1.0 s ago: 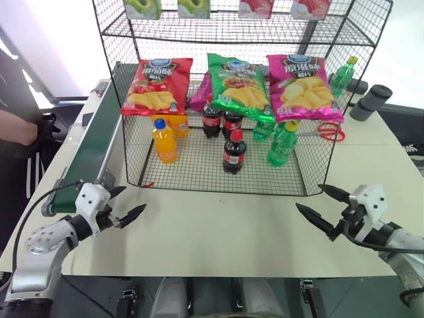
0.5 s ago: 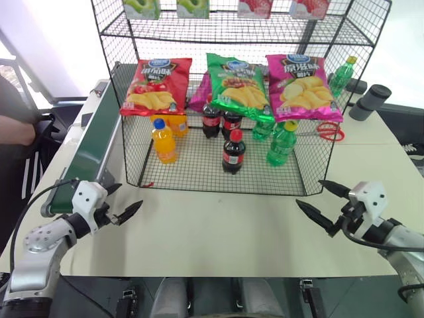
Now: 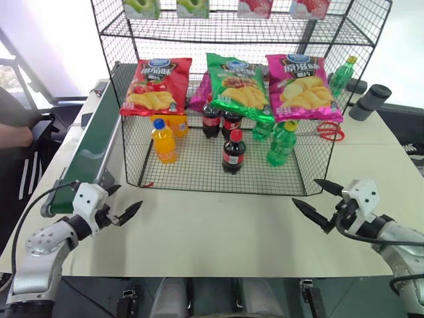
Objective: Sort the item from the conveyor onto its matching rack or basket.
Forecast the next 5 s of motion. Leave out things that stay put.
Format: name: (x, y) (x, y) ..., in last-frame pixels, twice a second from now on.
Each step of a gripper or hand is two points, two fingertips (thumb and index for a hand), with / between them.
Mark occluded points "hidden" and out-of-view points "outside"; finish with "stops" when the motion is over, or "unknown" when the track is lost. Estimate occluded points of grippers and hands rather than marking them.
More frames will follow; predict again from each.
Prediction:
cola bottle with red cap: (233, 152) (233, 152) (233, 152) (206, 154) (119, 112) (79, 53) (98, 60) (105, 70) (96, 87) (85, 107) (75, 129)
left gripper: (121, 185)/(143, 201) (119, 185)/(142, 200) (120, 183)/(142, 198) (120, 184)/(143, 200) (111, 179)/(135, 191) (85, 167)/(114, 173) (65, 168)/(97, 168) (54, 168)/(88, 164) stops
right gripper: (313, 180)/(291, 198) (311, 178)/(290, 197) (309, 177)/(288, 196) (308, 178)/(287, 196) (306, 178)/(285, 197) (292, 174)/(272, 194) (263, 170)/(244, 192) (244, 166)/(225, 189) stops
human hand: outside (38, 140)/(23, 156) (176, 134)/(185, 136) (193, 130)/(207, 130) (97, 80)/(117, 74) (48, 28)/(61, 25) (28, 38)/(26, 41) outside outside outside outside

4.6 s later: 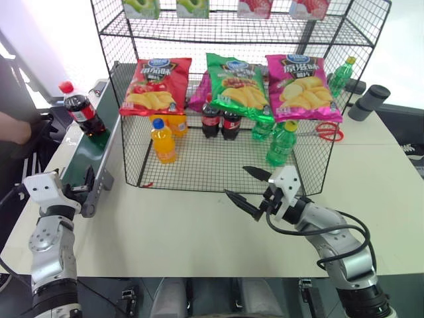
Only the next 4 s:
cola bottle with red cap: (83, 111) (73, 133) (63, 155) (83, 161) (178, 166) (218, 178) (225, 173) (236, 154) (227, 145)
left gripper: (58, 168)/(91, 165) (55, 169)/(88, 165) (53, 169)/(85, 165) (78, 165)/(110, 166) (176, 168)/(197, 188) (221, 174)/(228, 205) (213, 169)/(224, 203) (167, 170)/(186, 189) (163, 163)/(185, 180)
right gripper: (242, 167)/(224, 189) (242, 168)/(224, 190) (241, 168)/(223, 192) (236, 169)/(219, 192) (222, 161)/(206, 189) (220, 161)/(203, 187) (224, 161)/(209, 179) (241, 147)/(222, 152) (235, 139)/(215, 141)

